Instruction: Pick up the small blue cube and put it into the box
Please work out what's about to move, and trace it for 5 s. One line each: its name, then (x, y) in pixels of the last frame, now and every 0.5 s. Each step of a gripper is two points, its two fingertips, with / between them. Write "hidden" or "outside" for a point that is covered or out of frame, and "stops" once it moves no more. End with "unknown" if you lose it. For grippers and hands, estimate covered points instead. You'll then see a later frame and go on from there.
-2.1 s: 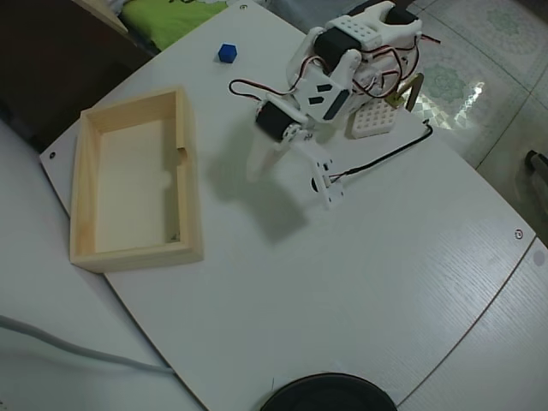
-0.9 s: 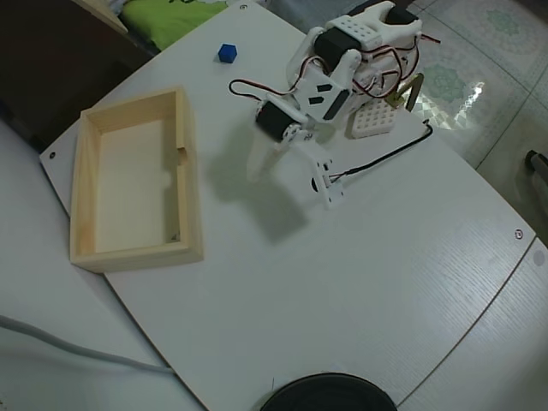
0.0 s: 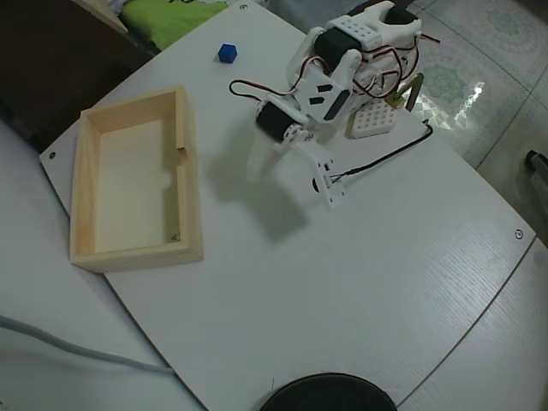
white robot gripper: (251, 180)/(256, 180) (252, 182)/(257, 182) (241, 141)/(246, 142) (231, 100)/(236, 103) outside outside outside outside (204, 20)/(235, 28) (209, 26)/(239, 32) (212, 32)/(240, 37)

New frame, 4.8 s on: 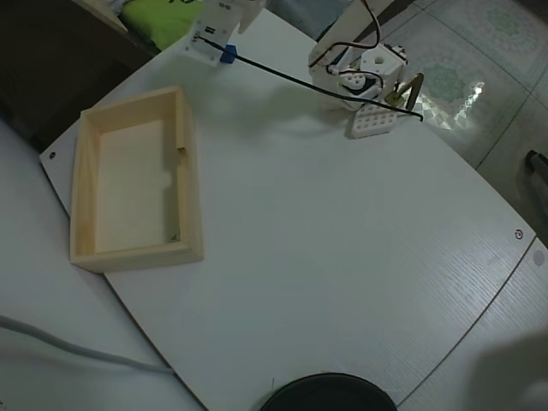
white robot gripper: (211, 28)/(240, 33) (214, 38)/(240, 43) (215, 41)/(240, 45) (218, 48)/(244, 52) (218, 50)/(244, 54) (224, 52)/(243, 55) (226, 54)/(243, 55) (225, 56)/(241, 57) (204, 52)/(220, 53) (176, 65)/(194, 65) (149, 83)/(169, 82)

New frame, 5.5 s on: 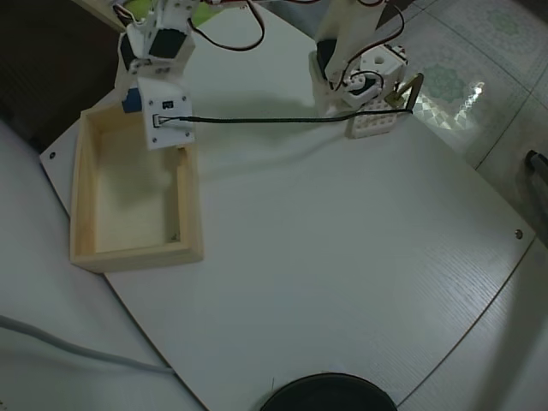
small blue cube: (133, 100) (142, 123) hidden hidden (170, 132) stops
white robot gripper: (121, 101)/(143, 99) (131, 126)/(152, 120) (125, 135)/(156, 128) (121, 118)/(158, 113) (125, 90)/(163, 86) (172, 70)/(205, 74) (207, 72)/(234, 84) (232, 129)/(255, 132) (218, 176)/(239, 172) (237, 179)/(247, 176) (240, 174)/(249, 173)

